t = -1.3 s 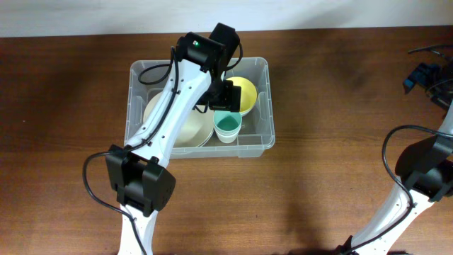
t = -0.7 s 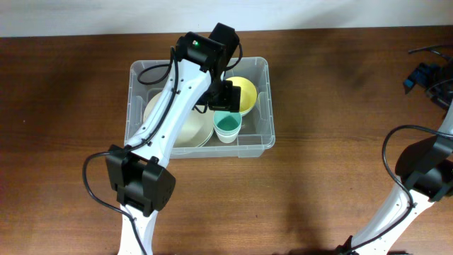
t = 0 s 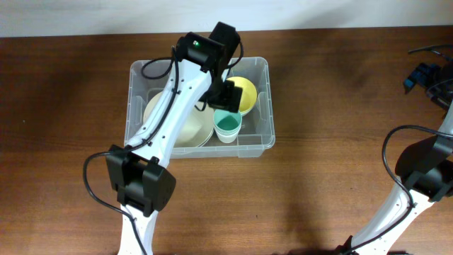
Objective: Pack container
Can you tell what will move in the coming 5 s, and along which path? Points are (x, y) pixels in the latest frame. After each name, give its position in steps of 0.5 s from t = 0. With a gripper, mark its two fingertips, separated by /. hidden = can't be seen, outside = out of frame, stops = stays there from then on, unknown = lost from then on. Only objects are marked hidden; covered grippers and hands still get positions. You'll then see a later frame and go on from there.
robot's left gripper: (199, 99)/(233, 107) (196, 89)/(230, 105) (147, 121)/(185, 131) (128, 150)/(169, 158) (115, 160)/(156, 161) (114, 162)/(154, 162) (107, 164)/(148, 161) stops
robot's right gripper: (410, 93)/(441, 115) (410, 93)/(441, 115) (410, 93)/(441, 115) (410, 93)/(441, 115) (410, 93)/(441, 115) (410, 93)/(441, 115) (410, 93)/(441, 115) (410, 93)/(441, 115) (410, 93)/(441, 115) (418, 87)/(450, 111) (409, 89)/(452, 115)

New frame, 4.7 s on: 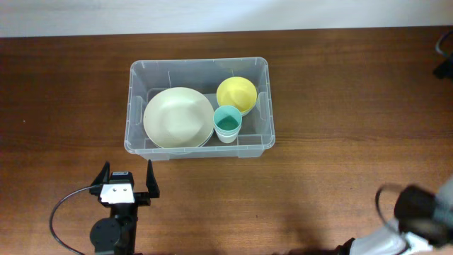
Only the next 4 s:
robot's right gripper: (441, 74)/outside (364, 120)/(412, 135) (348, 134)/(391, 138) (329, 145)/(368, 145) (326, 148)/(364, 147) (319, 154)/(354, 155) stops

